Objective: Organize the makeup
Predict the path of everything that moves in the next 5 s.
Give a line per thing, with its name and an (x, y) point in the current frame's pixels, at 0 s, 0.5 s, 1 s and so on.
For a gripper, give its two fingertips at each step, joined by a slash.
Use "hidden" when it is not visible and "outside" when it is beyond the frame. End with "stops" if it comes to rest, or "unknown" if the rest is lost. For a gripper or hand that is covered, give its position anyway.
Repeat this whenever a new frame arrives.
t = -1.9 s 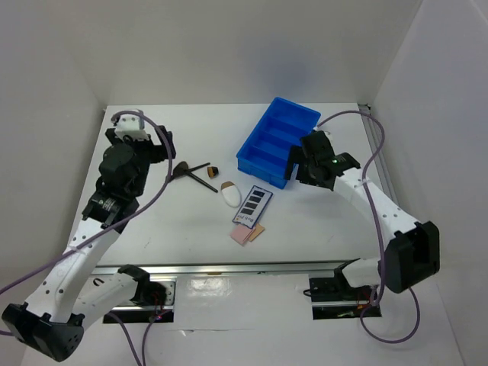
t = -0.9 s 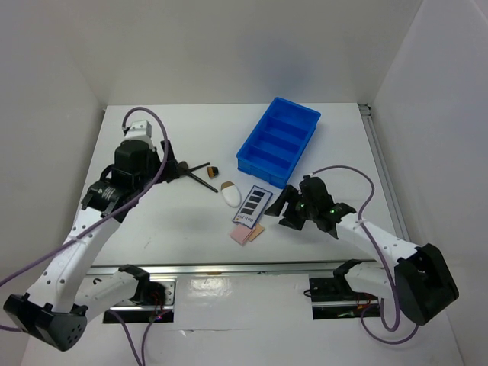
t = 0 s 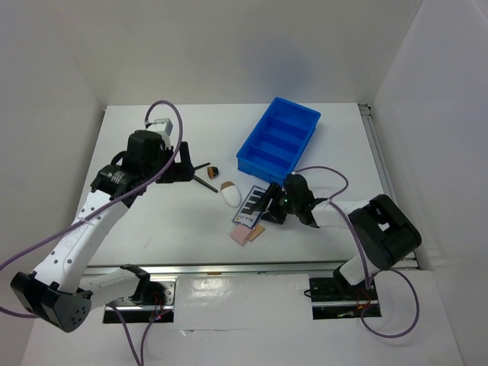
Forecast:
bobby pin card: (252, 206) (250, 201) (246, 198) (248, 175) (251, 153) hidden hidden hidden hidden (277, 151) (277, 151)
robot's right gripper: (251, 208)/(261, 216) (254, 205)/(256, 207) (250, 198)/(252, 200) (246, 190)/(246, 190) (253, 138)/(253, 138) (264, 124)/(264, 124) (277, 148)/(277, 148) (272, 150)/(282, 142) (250, 142)/(268, 139) (223, 190)/(245, 198) (223, 192)/(244, 199)

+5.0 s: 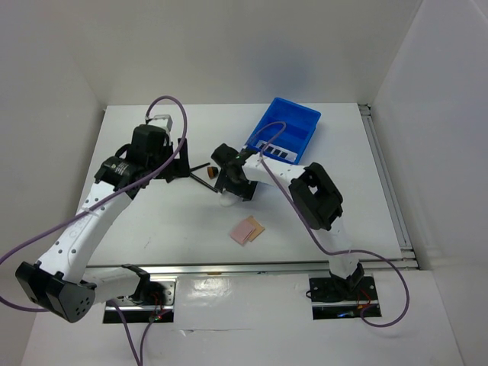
white oval bottle with brown cap: (232, 194) (230, 194) (227, 179) (253, 159) (265, 154) (268, 157) (274, 166) stops
clear bottle with black cap: hidden hidden hidden hidden hidden hidden hidden (137, 176) (137, 176) (139, 176) (153, 166)
robot's left gripper: (161, 167)/(188, 167) (161, 168)/(188, 168) (160, 168)/(187, 167) (160, 168)/(186, 167) (159, 168)/(186, 167) (158, 168)/(185, 167) (162, 169)/(189, 168) (142, 166)/(166, 160) (128, 172)/(150, 166) (127, 177)/(146, 172) (144, 174)/(153, 171)
robot's right gripper: (223, 192)/(244, 199) (223, 198)/(240, 201) (217, 178)/(237, 179) (244, 150)/(263, 153) (260, 149)/(278, 153) (263, 155)/(281, 158) (260, 149)/(282, 153) (266, 130)/(289, 136) (268, 132)/(293, 137) (272, 127)/(296, 133) (272, 126)/(296, 132)

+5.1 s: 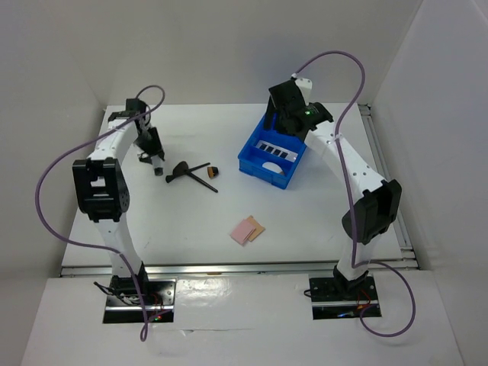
clear bottle with black cap: (156, 163) (239, 133) (278, 152) (273, 154) (266, 162) (254, 160) (254, 160) hidden hidden hidden (255, 159)
robot's left gripper: (155, 163)/(164, 160) (240, 129)/(248, 127) (276, 148)/(284, 145) (267, 150)/(275, 145) (260, 159)/(273, 151) (261, 138)/(278, 131) (212, 116)/(212, 116) (165, 160)/(183, 152) (153, 167)/(172, 159) (155, 169)/(174, 161) (157, 171)/(176, 163)
robot's right gripper: (273, 124)/(297, 130) (307, 125)/(330, 136) (322, 125)/(344, 140) (324, 126)/(347, 141) (323, 129)/(346, 143) (318, 131)/(341, 144) (301, 143)/(312, 147) (219, 171)/(241, 166) (205, 169)/(226, 165) (205, 176)/(223, 172) (204, 176)/(219, 171)

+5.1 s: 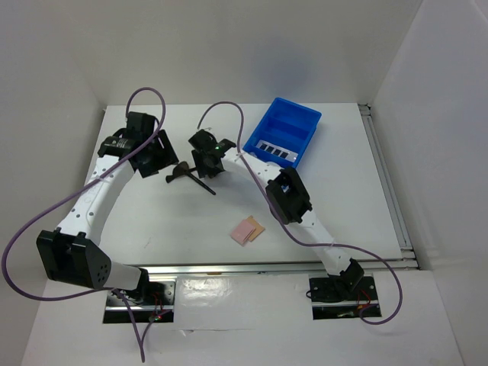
short brown kabuki brush: (211, 172) hidden hidden hidden (289, 130) hidden (291, 139) (291, 139) (291, 139) hidden hidden
robot's left gripper: (158, 171)/(176, 162) (160, 173)/(178, 165) (161, 173)/(179, 168) (161, 174)/(180, 169) (161, 175)/(180, 170) (155, 176)/(174, 170) (129, 176)/(147, 162) (130, 175)/(148, 162) (131, 172)/(149, 159) stops
robot's right gripper: (205, 175)/(219, 171) (207, 172)/(215, 169) (243, 107)/(253, 108) (284, 113)/(293, 115) (279, 126)/(298, 131) (253, 131)/(267, 131) (190, 178)/(205, 168) (201, 179)/(203, 178) (196, 156)/(198, 154) (272, 113)/(275, 112) (291, 114)/(294, 112)

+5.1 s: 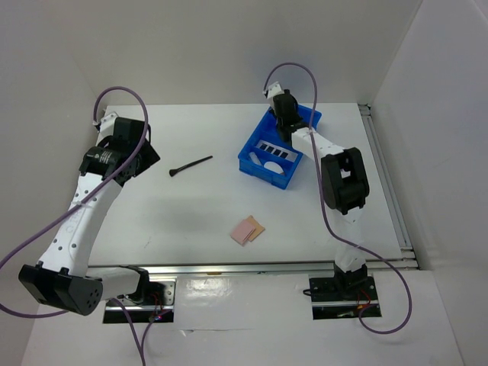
robot's right gripper: (292, 115)/(295, 114) (289, 134)/(298, 129) (277, 107)/(289, 102) (284, 117)/(300, 113) (287, 130)/(299, 127) (290, 133)/(293, 132) (281, 130)/(284, 128) (285, 130)/(287, 128) (284, 125)/(286, 123) (285, 121)/(288, 119) (283, 127)/(290, 121)

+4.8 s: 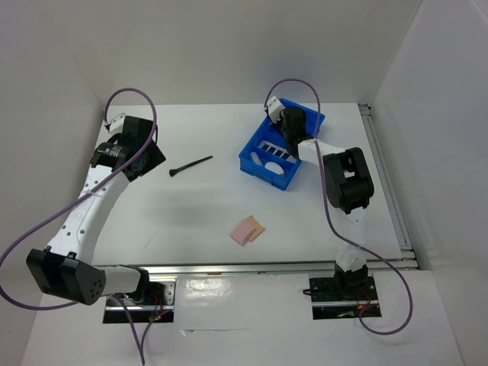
slim black makeup brush: (190, 165) (190, 165) (190, 165) (190, 165) (190, 166) (190, 169) (193, 171) (200, 138) (259, 120) (288, 120) (291, 125)
robot's left gripper: (139, 171)/(157, 160) (139, 171)/(157, 160) (137, 171)/(155, 159) (130, 173)/(148, 160) stops
robot's right gripper: (286, 124)/(289, 122) (283, 123)/(292, 116) (226, 103)/(239, 93) (187, 158)/(200, 146) (187, 168)/(199, 158) (194, 174)/(203, 165) (202, 177)/(203, 176) (206, 153)/(207, 152) (273, 110)/(273, 110) (293, 129)/(294, 128) (296, 133)/(297, 133)

